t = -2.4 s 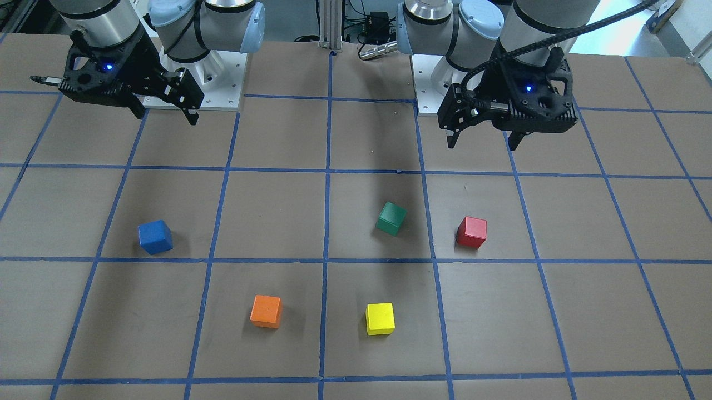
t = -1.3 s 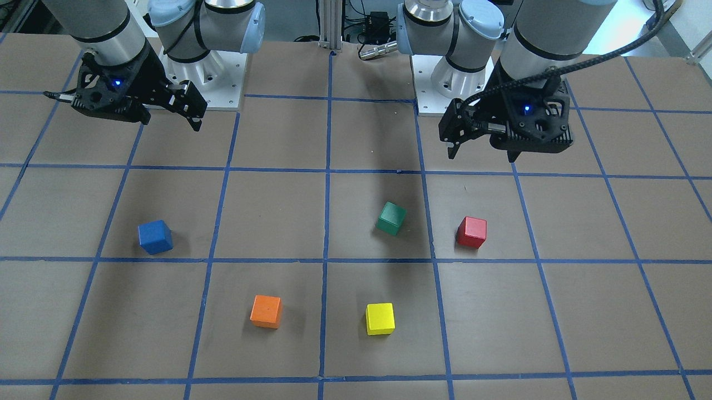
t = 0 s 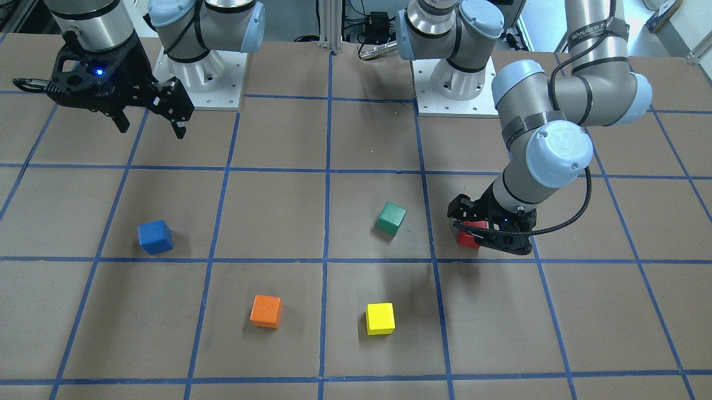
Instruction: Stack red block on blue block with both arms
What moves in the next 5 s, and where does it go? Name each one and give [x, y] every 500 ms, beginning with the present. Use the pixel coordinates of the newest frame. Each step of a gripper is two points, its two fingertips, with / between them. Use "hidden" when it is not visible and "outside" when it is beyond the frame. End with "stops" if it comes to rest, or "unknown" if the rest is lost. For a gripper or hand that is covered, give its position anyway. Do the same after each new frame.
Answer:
red block: [472, 231] [471, 232] [470, 232] [450, 233] [409, 235] [352, 240] hidden hidden hidden [323, 261] [323, 261]
robot's left gripper: [499, 231]/[458, 221] [490, 229]/[453, 220] [484, 234]/[454, 227] [479, 235]/[457, 229] [423, 232]/[398, 228] [351, 235]/[327, 234] [339, 253]/[316, 252] [341, 256]/[309, 254] [368, 247]/[324, 243] [448, 213]/[401, 204] [475, 155]/[424, 144]
robot's right gripper: [182, 136]/[130, 130] [192, 141]/[139, 140] [193, 133]/[140, 133] [195, 134]/[143, 134] [194, 135]/[141, 135] [192, 136]/[140, 136] [187, 135]/[134, 133] [185, 127]/[132, 126] [184, 125]/[131, 123] [228, 180]/[177, 182] [281, 224]/[233, 226]

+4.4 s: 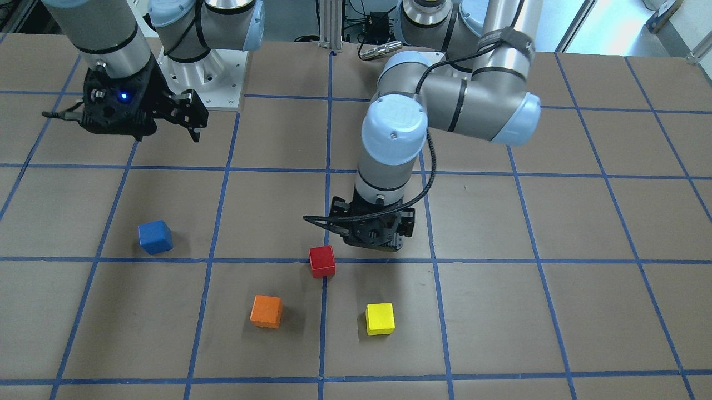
red block: [323, 261] [323, 261] [323, 261] [323, 261] [322, 261] [319, 260] [313, 257] [266, 248] [215, 242] [173, 237] [148, 235]
robot's left gripper: [425, 227]/[379, 218] [472, 169]/[422, 158] [488, 145]/[433, 134] [497, 132]/[440, 121] [498, 131]/[442, 121] [501, 134]/[444, 124] [517, 143]/[461, 135] [519, 151]/[463, 143] stops
robot's right gripper: [213, 163]/[162, 164] [261, 211]/[212, 212] [318, 245]/[274, 250] [334, 256]/[291, 262] [340, 257]/[299, 264] [337, 258]/[303, 263] [324, 254]/[300, 258] [260, 243]/[233, 243] [198, 237]/[169, 238] [162, 233]/[133, 238] [151, 232]/[123, 238]

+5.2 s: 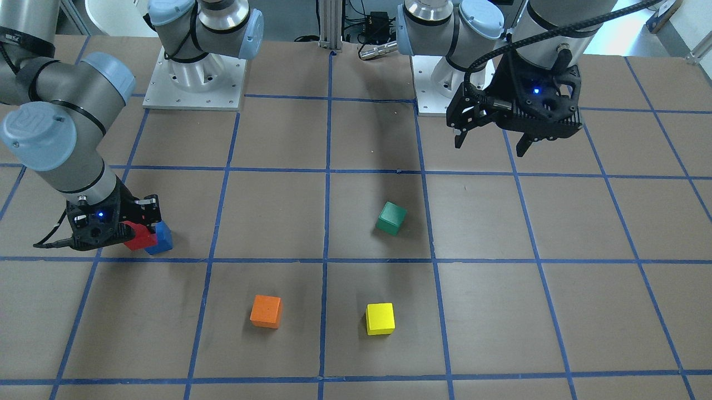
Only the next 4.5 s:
robot's right gripper: [153, 230]/[125, 237] [159, 225]/[132, 232] [156, 225]/[129, 231] [155, 225]/[127, 231] [156, 224]/[127, 231] [159, 222]/[117, 231] [155, 208]/[108, 215] [147, 165]/[93, 169] [184, 144]/[127, 146] [191, 148]/[134, 149]

